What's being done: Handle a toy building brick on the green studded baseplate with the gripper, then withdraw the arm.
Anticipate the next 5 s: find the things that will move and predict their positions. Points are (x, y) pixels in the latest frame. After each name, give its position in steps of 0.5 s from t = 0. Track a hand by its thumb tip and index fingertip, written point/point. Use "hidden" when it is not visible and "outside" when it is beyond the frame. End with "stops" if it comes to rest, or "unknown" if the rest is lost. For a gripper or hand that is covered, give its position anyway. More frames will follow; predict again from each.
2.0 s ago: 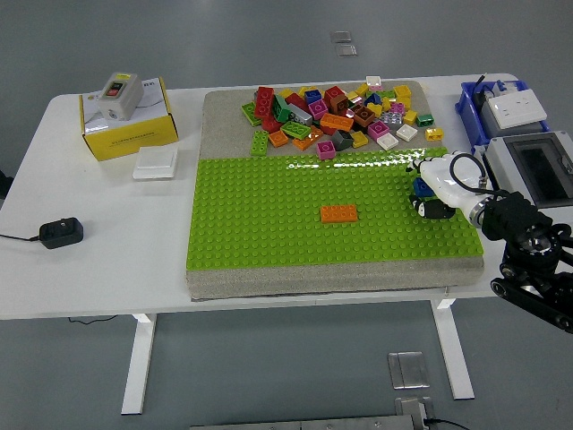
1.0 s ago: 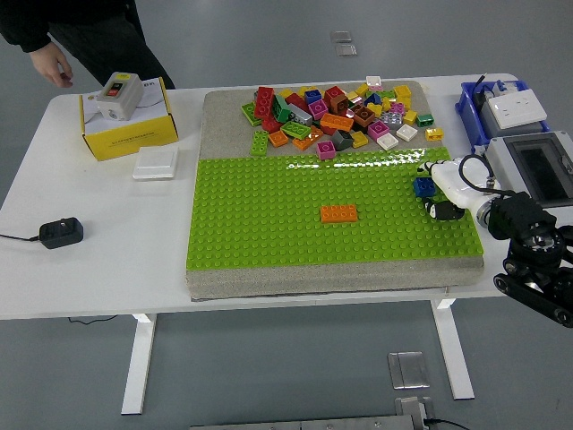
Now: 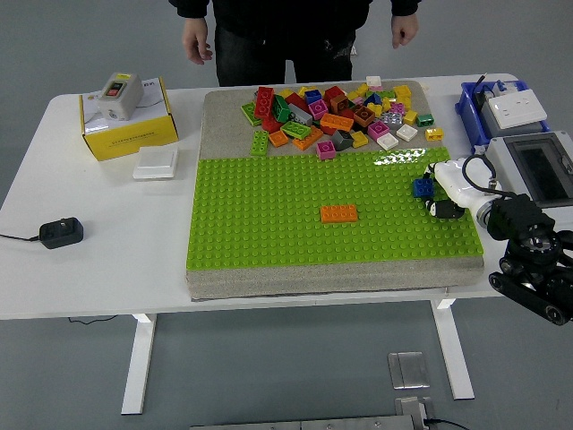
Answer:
blue square brick: (424, 188) (421, 184) (402, 180) (361, 180) (336, 192) (322, 202) (330, 206) (328, 210) (328, 210) (326, 212) (325, 215)
white square brick: (373, 82) (373, 82) (374, 81) (374, 80) (376, 73) (355, 98) (360, 96) stops
white square brick: hidden hidden (414, 83) (402, 103) (397, 111) stops
white and black robot hand: (428, 201)/(425, 177) (425, 197)/(424, 174) (406, 194)/(406, 171) (365, 194)/(364, 170) (341, 205)/(341, 182) (327, 216)/(326, 192) (335, 219)/(334, 196) (332, 223)/(331, 199) (333, 223)/(332, 199) (330, 224)/(329, 201) (329, 226)/(328, 203)
human hand on the left: (207, 56)/(209, 59) (232, 52)/(227, 59) (226, 64)/(221, 71) (205, 77)/(202, 84) (220, 80)/(217, 86) (232, 77)/(228, 84) (231, 79)/(227, 86) (225, 82)/(220, 88) stops
human hand on the right: (395, 47)/(402, 44) (412, 73)/(432, 84) (401, 73)/(418, 81) (375, 77)/(394, 85) (378, 66)/(393, 76) (402, 76)/(410, 80) (410, 69)/(418, 69) (385, 76)/(394, 76) stops

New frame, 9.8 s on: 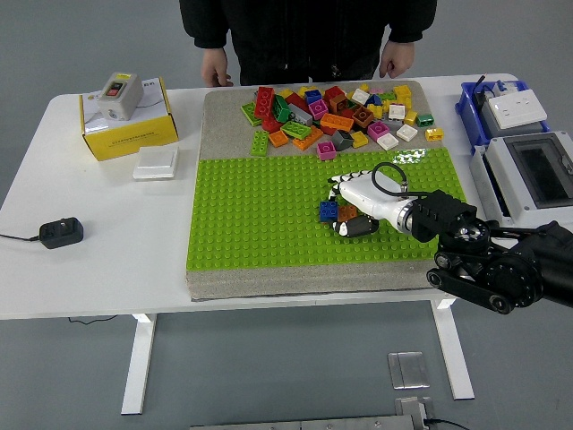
white and black robot hand: (333, 223)/(331, 200) (333, 223)/(332, 200) (334, 222)/(330, 198) (334, 223)/(329, 198) (337, 221)/(332, 197) (339, 218)/(334, 195) (343, 214)/(340, 191) (350, 200)/(348, 176) (305, 211)/(299, 183) (311, 213)/(307, 192) (317, 215)/(315, 199)

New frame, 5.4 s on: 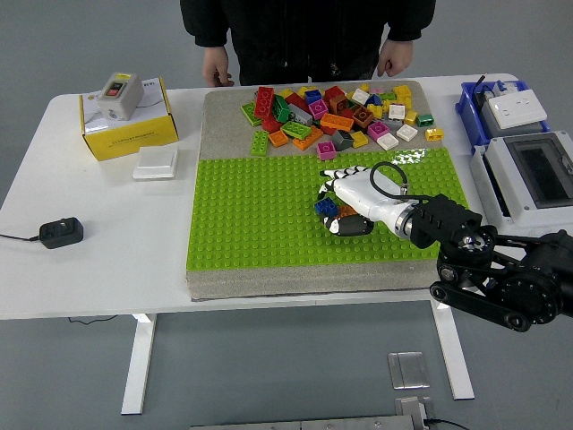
white and black robot hand: (322, 216)/(320, 199) (326, 217)/(324, 201) (330, 218)/(328, 200) (330, 220)/(329, 201) (331, 220)/(330, 201) (331, 220)/(330, 202) (329, 221)/(329, 202) (328, 223)/(328, 203) (328, 225)/(327, 206) (330, 225)/(329, 206) (331, 207)/(330, 192)
human hand on the left: (226, 82)/(221, 88) (226, 82)/(221, 88) (226, 82)/(221, 88) (226, 82)/(222, 88) (237, 70)/(234, 78) (220, 50)/(218, 59) (181, 32)/(180, 42) outside outside outside outside
human hand on the right: (379, 75)/(389, 75) (379, 75)/(389, 75) (379, 75)/(389, 75) (379, 76)/(389, 76) (385, 75)/(395, 75) (362, 71)/(370, 73) (249, 70)/(256, 72) (143, 72)/(150, 75) outside outside outside

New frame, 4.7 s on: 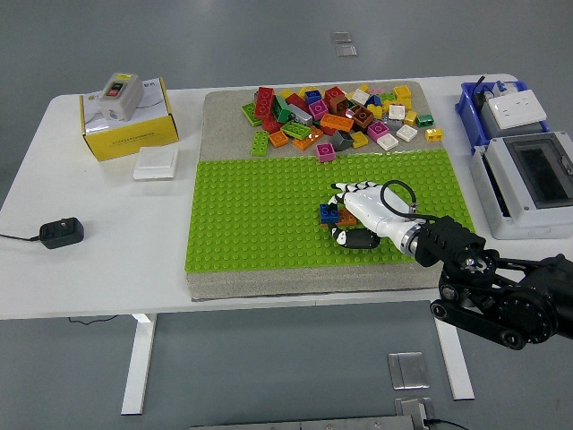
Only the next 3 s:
white and black robot hand: (330, 225)/(329, 206) (332, 196)/(331, 182) (354, 163)/(352, 150) (433, 134)/(430, 123) (496, 111)/(495, 99) (489, 116)/(487, 104) (496, 108)/(495, 96)

